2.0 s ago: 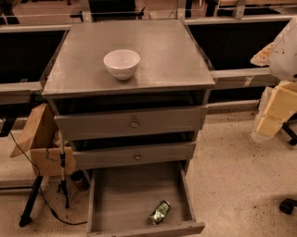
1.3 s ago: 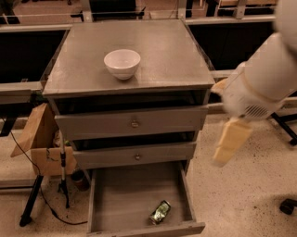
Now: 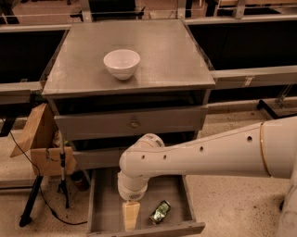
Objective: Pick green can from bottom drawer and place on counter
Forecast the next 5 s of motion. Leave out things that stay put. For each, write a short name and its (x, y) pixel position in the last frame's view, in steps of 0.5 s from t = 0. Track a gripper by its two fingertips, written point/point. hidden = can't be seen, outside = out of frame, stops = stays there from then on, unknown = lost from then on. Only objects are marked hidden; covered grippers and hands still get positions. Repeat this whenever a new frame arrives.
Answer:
robot gripper: (129, 230)/(120, 176) (143, 227)/(137, 179) (162, 226)/(158, 183) (169, 225)/(165, 185) (173, 222)/(166, 184) (173, 224)/(163, 187) (174, 227)/(161, 192) (176, 222)/(159, 189) (176, 220)/(158, 187) (176, 218)/(156, 187) (177, 216)/(153, 185)

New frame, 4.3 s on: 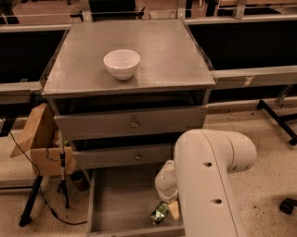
green can: (160, 212) (160, 212) (160, 212) (160, 212) (160, 212) (160, 212) (158, 212) (155, 211) (160, 209) (166, 207) (174, 206)
robot gripper: (176, 219)/(157, 187) (177, 217)/(154, 186) (176, 216)/(152, 186) (175, 216)/(151, 187) (173, 215)/(148, 189) (170, 214)/(149, 193) (167, 213)/(151, 197) (164, 212)/(152, 200) (169, 211)/(157, 197) (176, 209)/(163, 194) (184, 207)/(171, 193)

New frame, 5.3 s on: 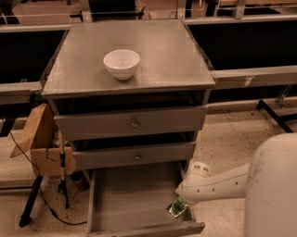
green can: (179, 206) (185, 216) (188, 216) (192, 214) (202, 214) (212, 215) (216, 215) (218, 200) (225, 161) (227, 119) (220, 68)
robot gripper: (190, 206)/(176, 192) (199, 216)/(182, 199) (203, 218)/(185, 198) (207, 217)/(190, 195) (219, 218)/(203, 194) (230, 219)/(216, 193) (233, 219)/(220, 193) (236, 205)/(224, 177) (244, 167)/(232, 140) (247, 125)/(235, 98) (241, 73)/(228, 44)

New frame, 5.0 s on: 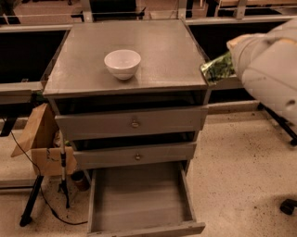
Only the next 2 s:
green can: (220, 68) (197, 50) (182, 47) (180, 48) (178, 52)
robot gripper: (241, 73)/(228, 44) (214, 57)/(204, 28) (196, 54)/(186, 28) (193, 54)/(183, 30) (191, 58)/(180, 36)

